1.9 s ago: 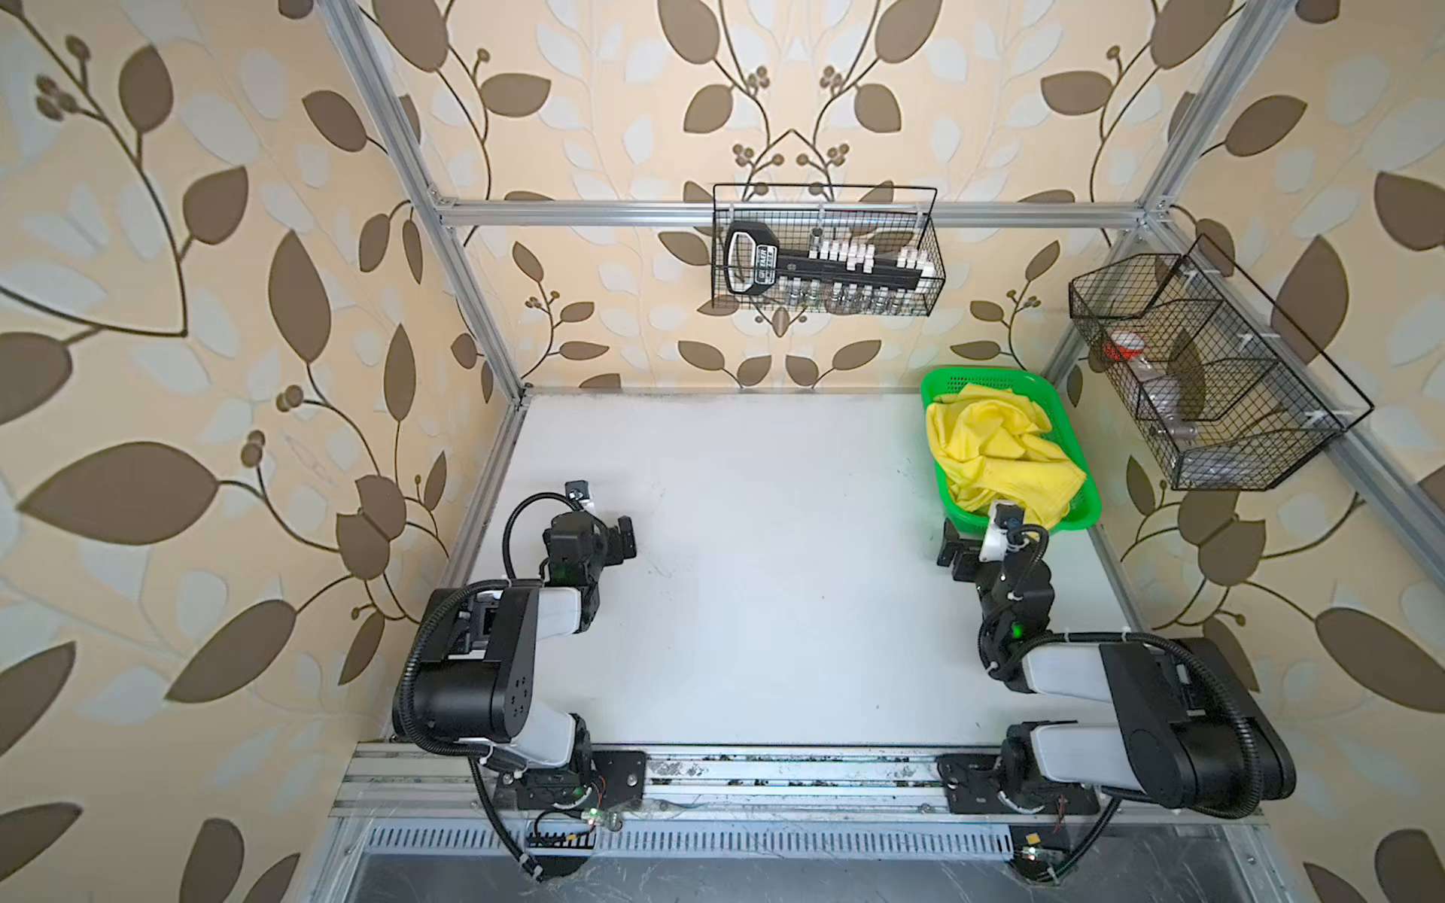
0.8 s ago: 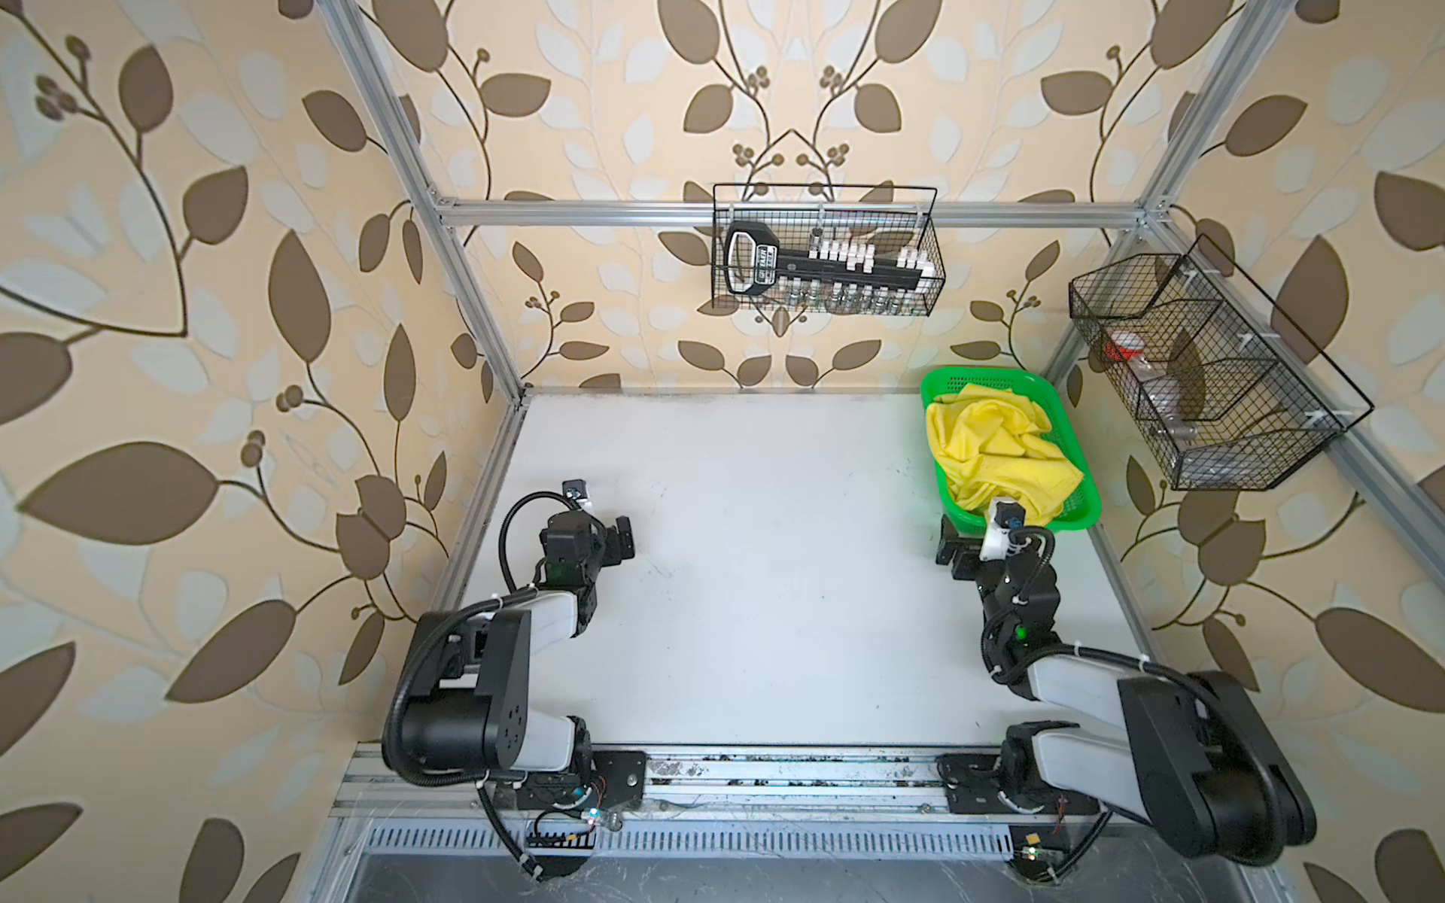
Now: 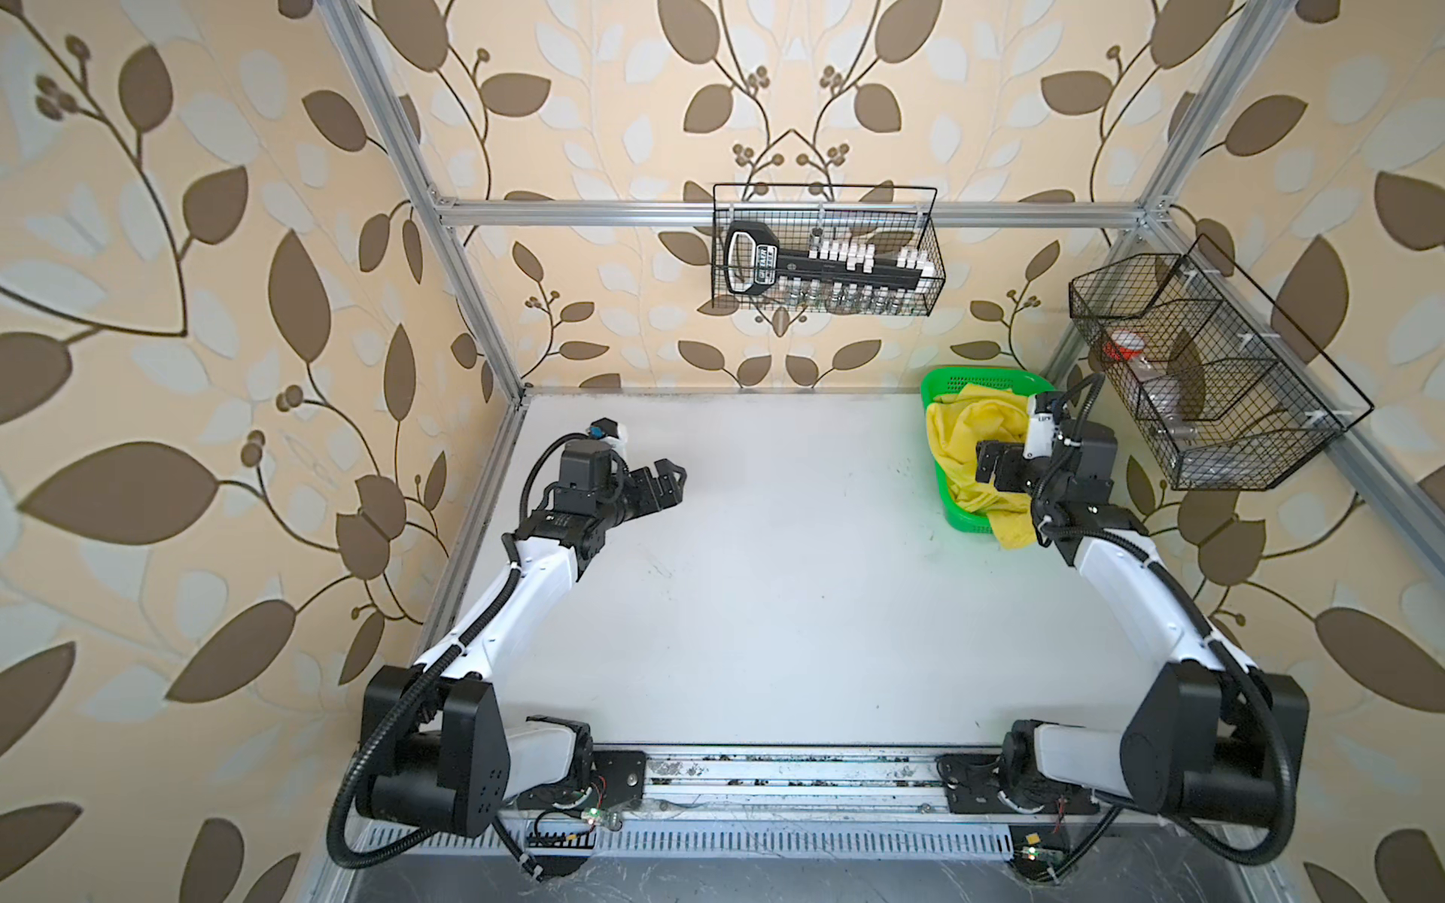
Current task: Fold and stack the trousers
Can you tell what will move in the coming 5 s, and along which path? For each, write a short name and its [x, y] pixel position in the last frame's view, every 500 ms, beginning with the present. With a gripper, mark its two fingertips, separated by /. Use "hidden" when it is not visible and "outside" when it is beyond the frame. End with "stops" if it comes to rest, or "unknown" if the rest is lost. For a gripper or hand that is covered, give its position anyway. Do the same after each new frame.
yellow trousers: [998, 458] [998, 461] [1000, 462] [987, 448] [943, 429] [814, 463] [765, 549] [773, 586] [773, 587] [775, 576] [761, 526]
left gripper: [684, 476]/[664, 461] [716, 485]/[689, 467] [718, 484]/[690, 465] [721, 480]/[693, 460] [709, 475]/[681, 454] [643, 456]/[622, 436] [619, 477]/[603, 455] [690, 547]/[680, 516] [702, 591]/[693, 573] [680, 576]/[673, 569] [579, 479]/[572, 472]
right gripper: [978, 474]/[982, 445] [969, 470]/[973, 442] [969, 473]/[973, 457] [977, 438]/[981, 426] [954, 409]/[959, 398] [849, 423]/[853, 411] [793, 504]/[801, 493] [843, 568]/[834, 540] [853, 648]/[830, 619] [853, 602]/[852, 593] [890, 489]/[894, 480]

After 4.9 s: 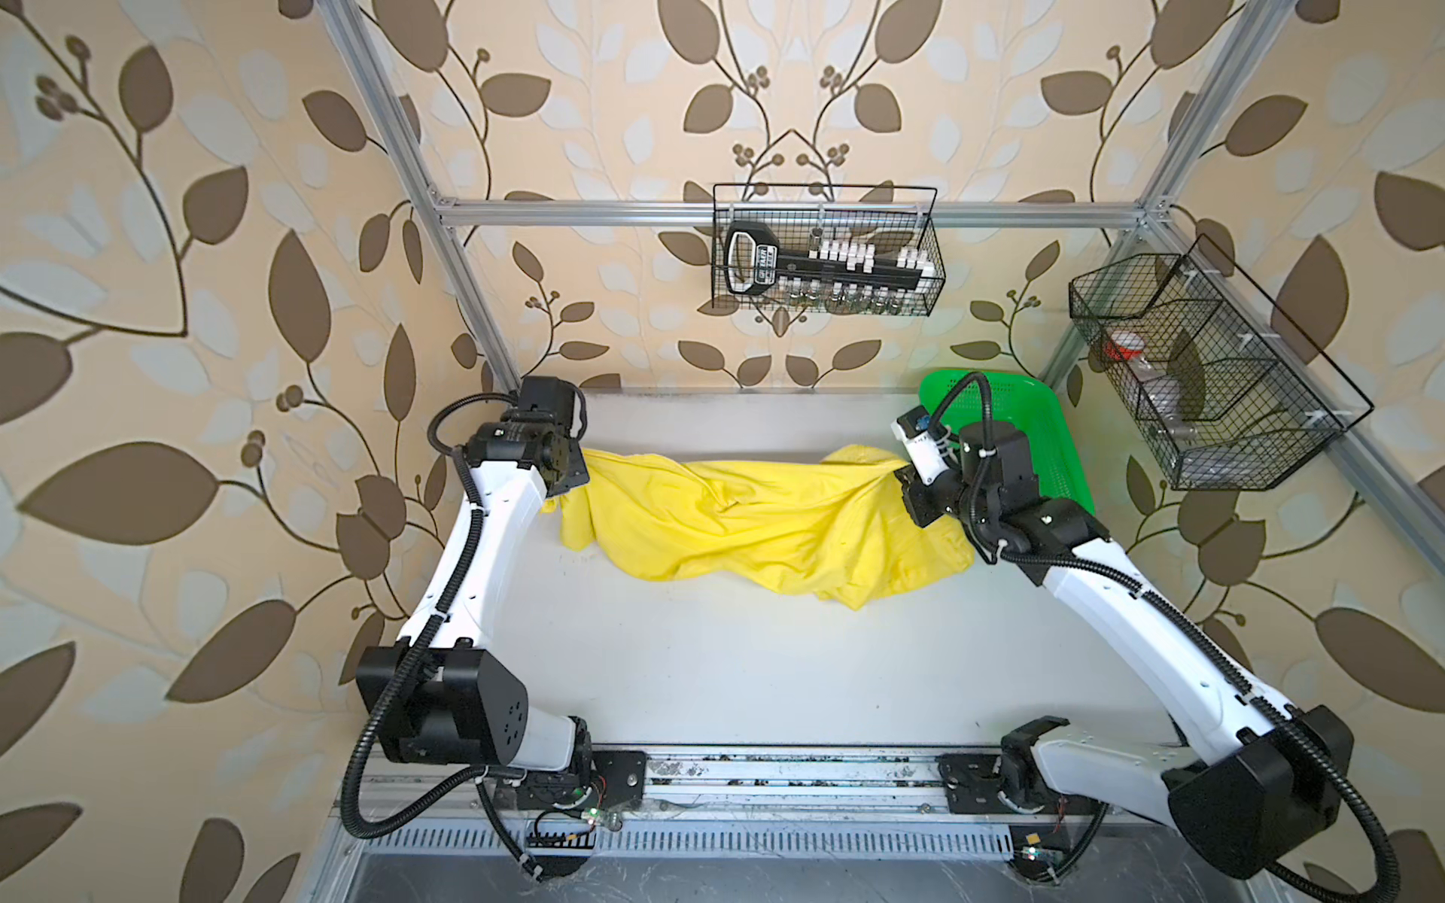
yellow trousers: [763, 521] [745, 553] [753, 569] [755, 577] [755, 577] [756, 572] [758, 568] [750, 492] [739, 457] [745, 537] [750, 573]
left gripper: [580, 474]/[574, 467] [571, 512]/[564, 506] [576, 517]/[566, 504] [608, 498]/[594, 471] [649, 489]/[632, 459] [658, 485]/[642, 461] [641, 482]/[631, 468] [601, 437]/[594, 429] [573, 432]/[564, 420] [596, 498]/[579, 472] [620, 500]/[600, 472]
right gripper: [896, 479]/[901, 470] [851, 560]/[853, 551] [843, 590]/[834, 577] [879, 584]/[864, 563] [892, 563]/[876, 542] [886, 539]/[876, 526] [894, 521]/[892, 513] [908, 451]/[908, 442] [916, 454]/[912, 443] [915, 589]/[901, 568] [909, 601]/[893, 575]

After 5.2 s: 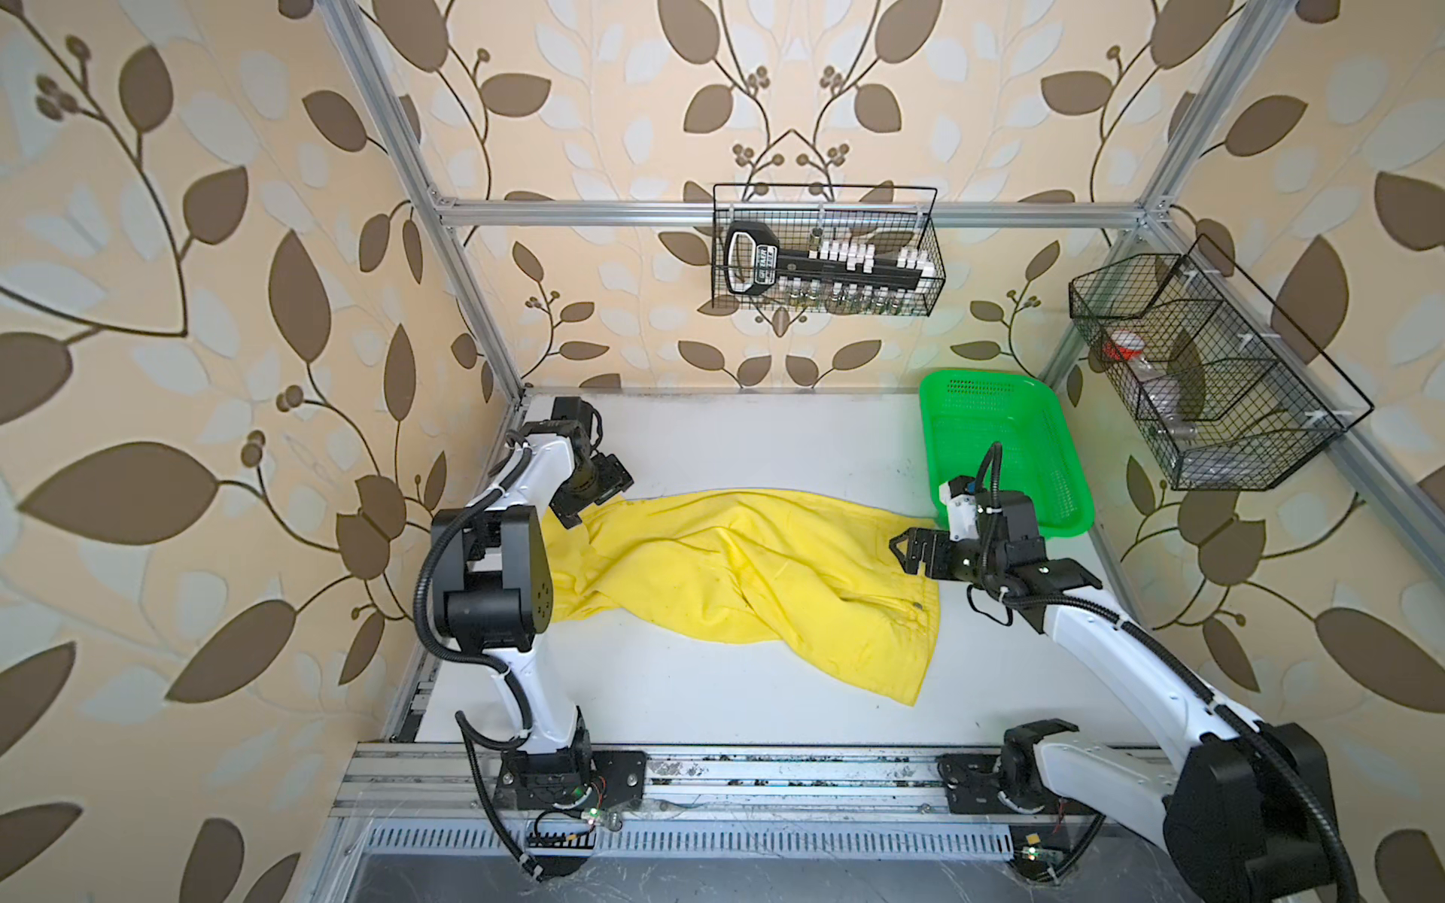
yellow trousers: [752, 576] [752, 576] [752, 576] [752, 575] [752, 573] [756, 560] [754, 533] [750, 490] [767, 514] stops
left gripper: [632, 481]/[612, 456] [632, 470]/[612, 446] [630, 471]/[611, 449] [623, 474]/[607, 457] [612, 492]/[605, 485] [607, 488]/[601, 481] [587, 454]/[580, 447] [553, 422]/[546, 415] [570, 462]/[563, 455] [557, 413]/[550, 409] [575, 416]/[567, 410]
right gripper: [905, 569]/[890, 542] [908, 559]/[907, 534] [909, 538]/[910, 515] [908, 531]/[910, 511] [908, 524]/[910, 515] [926, 492]/[926, 483] [937, 461]/[939, 451] [960, 422]/[962, 413] [939, 457]/[941, 448] [935, 443]/[937, 434] [907, 454]/[909, 444]

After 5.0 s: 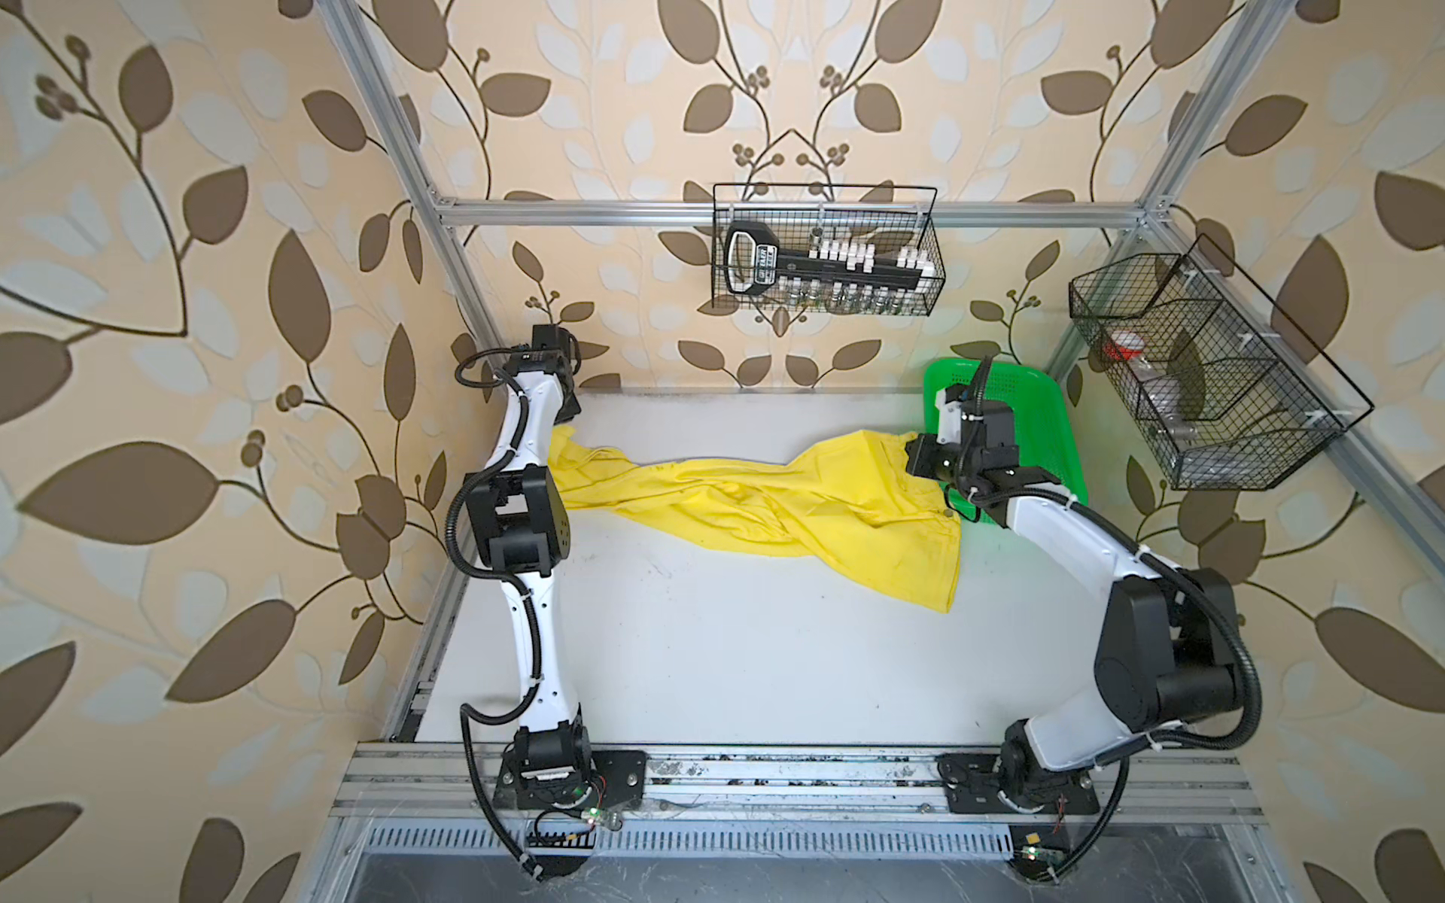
yellow trousers: [768, 508] [763, 508] [756, 503] [756, 503] [756, 501] [754, 511] [749, 537] [741, 552] [745, 560] stops
left gripper: [574, 415]/[567, 411] [592, 422]/[576, 397] [668, 526]/[648, 501] [691, 506]/[671, 485] [684, 499]/[675, 492] [658, 502]/[650, 494] [642, 535]/[635, 526] [644, 548]/[638, 539] [635, 540]/[623, 526] [608, 532]/[589, 513] [587, 505]/[573, 493]
right gripper: [908, 454]/[910, 445] [901, 456]/[892, 431] [926, 582]/[914, 558] [917, 598]/[912, 580] [925, 600]/[927, 591] [961, 544]/[964, 535] [973, 525]/[975, 516] [966, 568]/[969, 559] [984, 600]/[988, 591] [991, 621]/[996, 612] [994, 607]/[998, 598]

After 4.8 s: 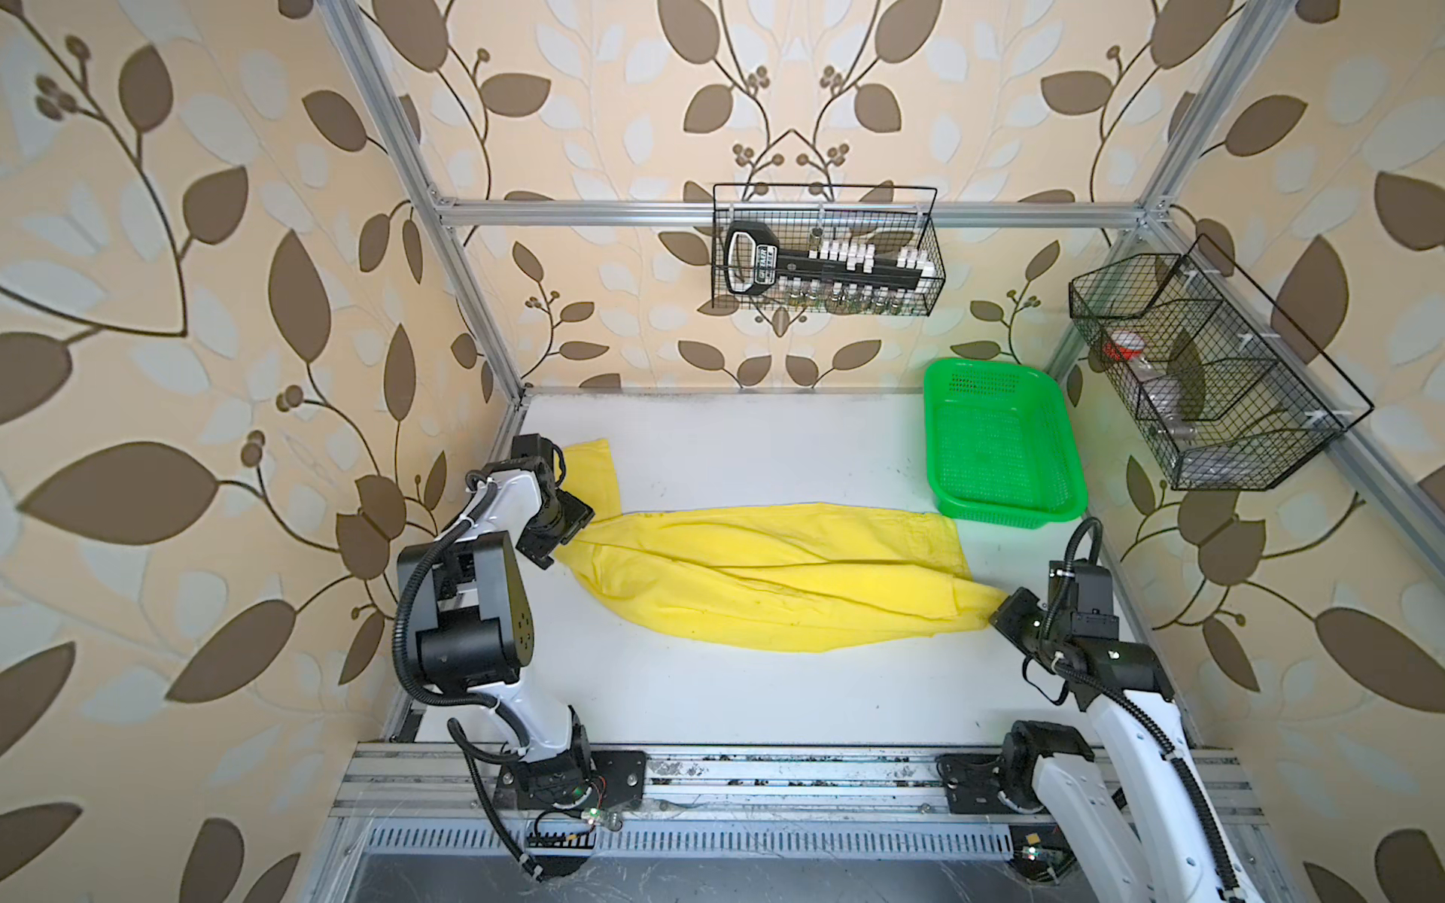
yellow trousers: [747, 564] [756, 558] [754, 533] [729, 466] [756, 542] [765, 577] [768, 580] [768, 580] [768, 582] [771, 597] [772, 604]
left gripper: [592, 515]/[576, 501] [579, 490]/[568, 480] [560, 456]/[554, 449] [535, 427]/[528, 420] [563, 521]/[555, 513] [574, 562]/[557, 545] [584, 570]/[558, 548] [581, 573]/[564, 558] [575, 575]/[567, 567] [570, 581]/[563, 574] [564, 606]/[557, 599]
right gripper: [991, 621]/[996, 612] [997, 586]/[1002, 577] [995, 528]/[999, 519] [966, 441]/[968, 432] [979, 566]/[983, 557] [1008, 618]/[1018, 602] [969, 595]/[962, 568] [867, 631]/[843, 612] [819, 655]/[804, 647] [822, 694]/[811, 689] [826, 704]/[813, 700]

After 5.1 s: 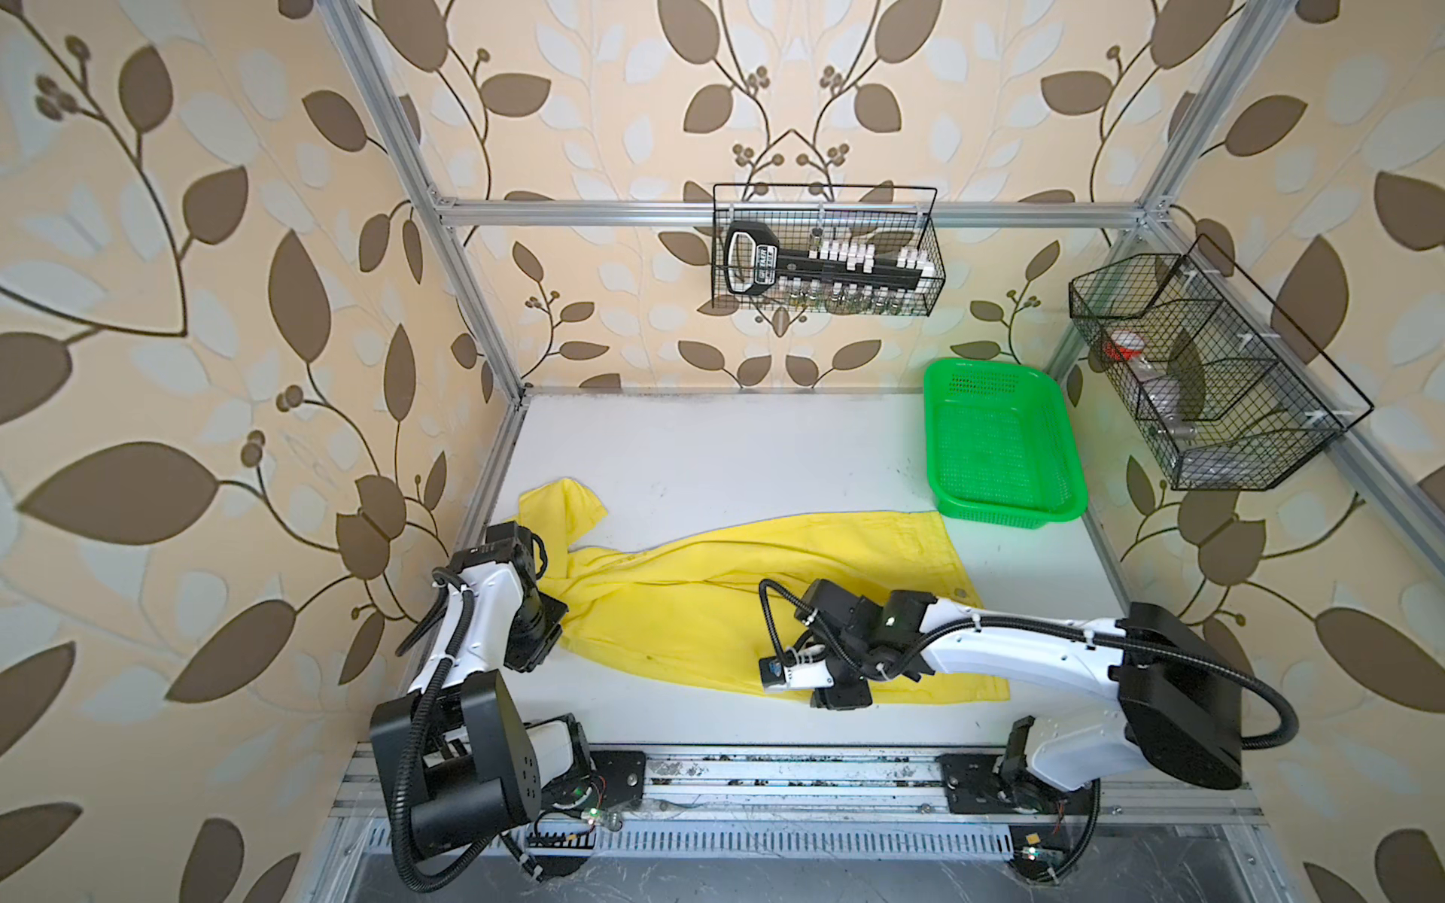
left gripper: [562, 612]/[555, 605] [567, 594]/[560, 587] [566, 589]/[559, 582] [567, 596]/[558, 587] [573, 555]/[549, 538] [581, 508]/[552, 488] [582, 501]/[567, 475] [582, 491]/[569, 468] [582, 488]/[572, 475] [581, 485]/[572, 476] [563, 482]/[556, 473]
right gripper: [826, 704]/[813, 700] [794, 629]/[775, 613] [780, 570]/[763, 555] [797, 535]/[788, 524] [816, 525]/[808, 512] [824, 552]/[808, 531] [857, 601]/[839, 578] [880, 611]/[864, 589] [883, 612]/[867, 589] [880, 610]/[864, 589] [867, 608]/[855, 591]

